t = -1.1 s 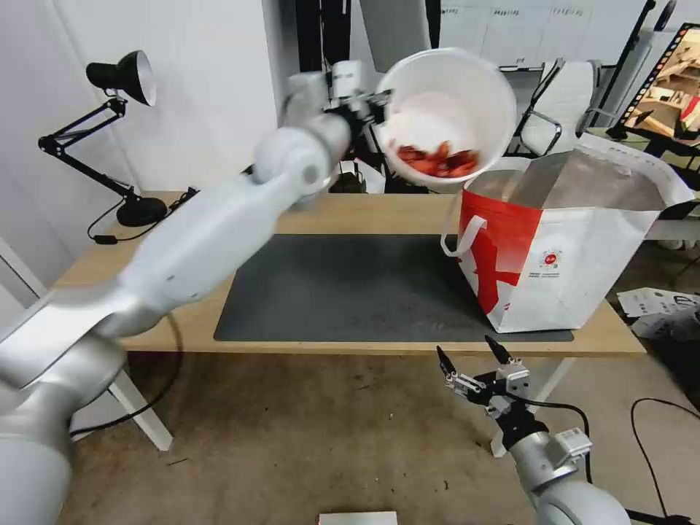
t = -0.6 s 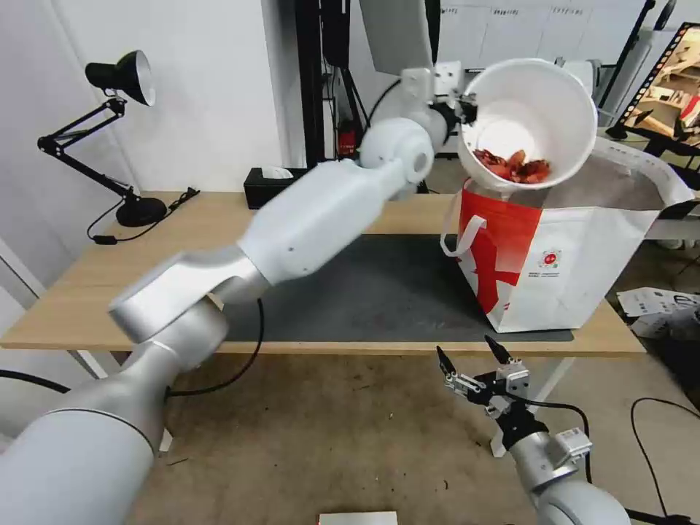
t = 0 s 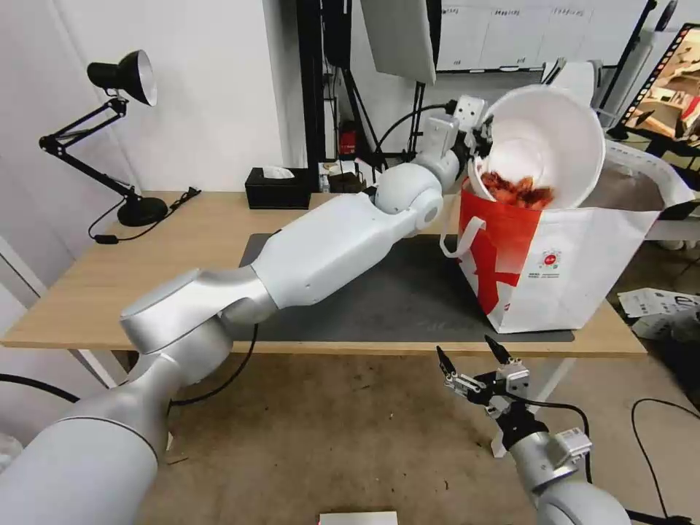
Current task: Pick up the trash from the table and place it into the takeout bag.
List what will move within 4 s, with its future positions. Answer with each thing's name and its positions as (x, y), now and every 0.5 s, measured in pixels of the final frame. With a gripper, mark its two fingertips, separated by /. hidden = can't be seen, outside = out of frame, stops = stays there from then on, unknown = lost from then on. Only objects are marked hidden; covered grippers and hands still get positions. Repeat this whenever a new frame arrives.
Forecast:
white paper bowl with red food scraps: (536, 153) (559, 199) (542, 212) (525, 225) stops
robot's left gripper: (492, 117)/(492, 117) (516, 162)/(517, 162) (514, 187)/(528, 193) (489, 156)/(529, 172) (384, 131)/(435, 147) (254, 214)/(303, 230) (225, 271)/(278, 281) (194, 308)/(251, 312) (187, 324)/(243, 325)

